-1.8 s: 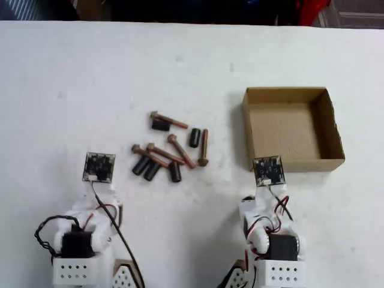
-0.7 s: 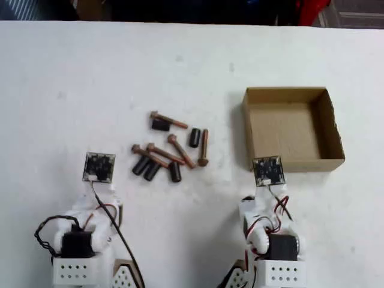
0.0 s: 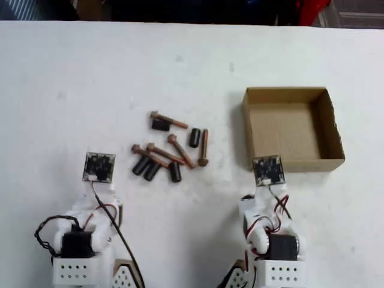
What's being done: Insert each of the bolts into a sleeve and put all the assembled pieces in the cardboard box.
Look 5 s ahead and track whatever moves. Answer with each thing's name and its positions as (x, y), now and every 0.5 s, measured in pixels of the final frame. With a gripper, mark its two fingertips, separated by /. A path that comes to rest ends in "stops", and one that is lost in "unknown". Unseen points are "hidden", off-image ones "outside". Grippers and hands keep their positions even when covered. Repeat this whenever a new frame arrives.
right gripper: (257, 193)/(262, 192) (250, 177)/(255, 176) (247, 169)/(252, 168) (254, 157)/(263, 154) (240, 139)/(252, 136) (226, 121)/(241, 119) (209, 119)/(224, 117) (194, 126)/(211, 125) (189, 131)/(208, 132) (188, 136)/(206, 138) (187, 140)/(205, 143)

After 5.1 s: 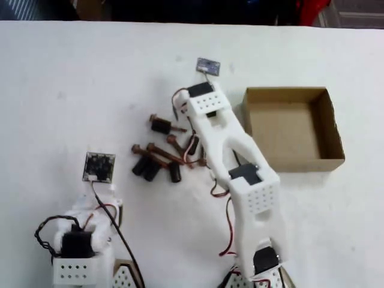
black sleeve: (193, 145) (192, 145) (190, 145) (190, 145) (190, 145) (189, 144) (191, 144) (203, 129) hidden (232, 134) (230, 156)
right gripper: (187, 140)/(205, 144) (186, 142)/(203, 146) (184, 143)/(198, 146) (184, 143)/(196, 146) (184, 143)/(196, 146) (183, 143)/(195, 145) (185, 144)/(197, 145) (197, 130)/(209, 128) (221, 116)/(233, 114) (226, 132)/(238, 128) (222, 152)/(236, 149)

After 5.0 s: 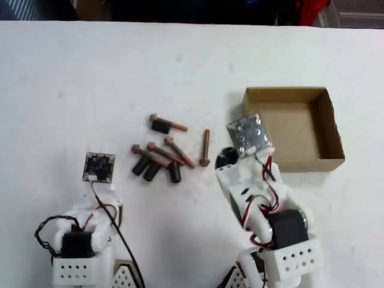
black sleeve: (230, 156) (233, 164) (234, 169) (233, 168) (232, 167) stops
black sleeve: (175, 172) (175, 172) (175, 172) (175, 172) (175, 172) (175, 172) (175, 172) (175, 172) (175, 172) (173, 176) (171, 179)
left gripper: (101, 190)/(106, 190) (88, 183)/(93, 183) (73, 168)/(78, 169) (77, 149)/(81, 150) (110, 139)/(117, 141) (144, 129)/(154, 131) (154, 131)/(168, 133) (158, 136)/(176, 138) (161, 141)/(185, 142) (164, 143)/(181, 145) (167, 145)/(178, 146)
right gripper: (222, 152)/(236, 149) (225, 160)/(239, 156) (227, 165)/(240, 161) (226, 165)/(239, 161) (225, 163)/(238, 160) stops

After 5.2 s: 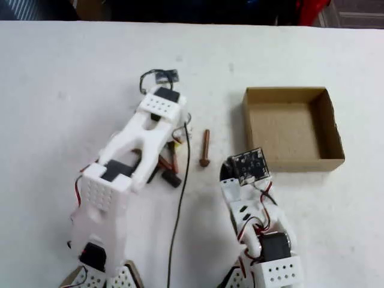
black sleeve: (232, 164) (232, 164) (213, 158) (208, 153) (195, 150) stops
copper bolt: (173, 154) (166, 137) (176, 134) (162, 136) (164, 113) (161, 99) (175, 107) (189, 119) (190, 124) (191, 131) (190, 138)
left gripper: (167, 145)/(178, 146) (163, 128)/(174, 130) (173, 124)/(184, 127) (159, 129)/(170, 131) (160, 108)/(171, 111) (156, 93)/(169, 99) (169, 100)/(183, 107) (183, 112)/(198, 118) (184, 117)/(199, 123) (184, 124)/(200, 130) (180, 124)/(202, 133)
right gripper: (224, 161)/(238, 158) (224, 161)/(238, 158) (203, 159)/(218, 152) (198, 152)/(213, 144) (185, 150)/(201, 141) (184, 144)/(199, 136) (184, 144)/(199, 136) (184, 144)/(199, 136) (184, 145)/(198, 138) stops

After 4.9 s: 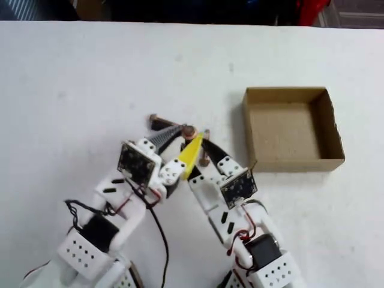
black sleeve: (193, 148) (192, 150) (192, 150) (193, 150) (206, 152) (228, 151) (250, 135) hidden hidden (267, 123) (267, 122)
copper bolt: (190, 136) (191, 147) (192, 147) (192, 147) (205, 149) (227, 148) (250, 133) (266, 123) (268, 130) stops
left gripper: (183, 125)/(202, 133) (170, 116)/(203, 134) (149, 114)/(169, 125) (127, 112)/(135, 116) (116, 120)/(119, 122) (109, 134)/(112, 136) (94, 143)/(97, 144) (88, 147)/(91, 148) stops
right gripper: (182, 146)/(198, 139) (182, 148)/(198, 140) (183, 148)/(198, 140) (183, 148)/(199, 140) (196, 149)/(212, 142) (219, 148)/(234, 142) (242, 134)/(256, 130) (260, 123)/(273, 122) (263, 125)/(275, 125) (261, 124)/(274, 124) (260, 122)/(280, 122)

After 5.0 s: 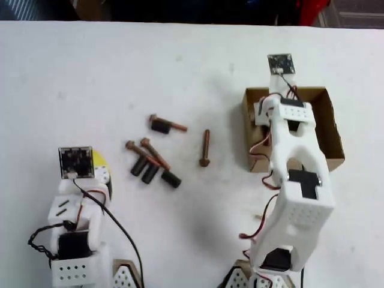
right gripper: (260, 122)/(280, 122) (274, 95)/(290, 95) (245, 89)/(260, 85) (193, 132)/(207, 123) (174, 165)/(186, 153) (169, 177)/(180, 166) (166, 184)/(178, 172) (167, 183)/(176, 174) (170, 177)/(178, 168) (172, 169)/(181, 159) (182, 161)/(191, 152)

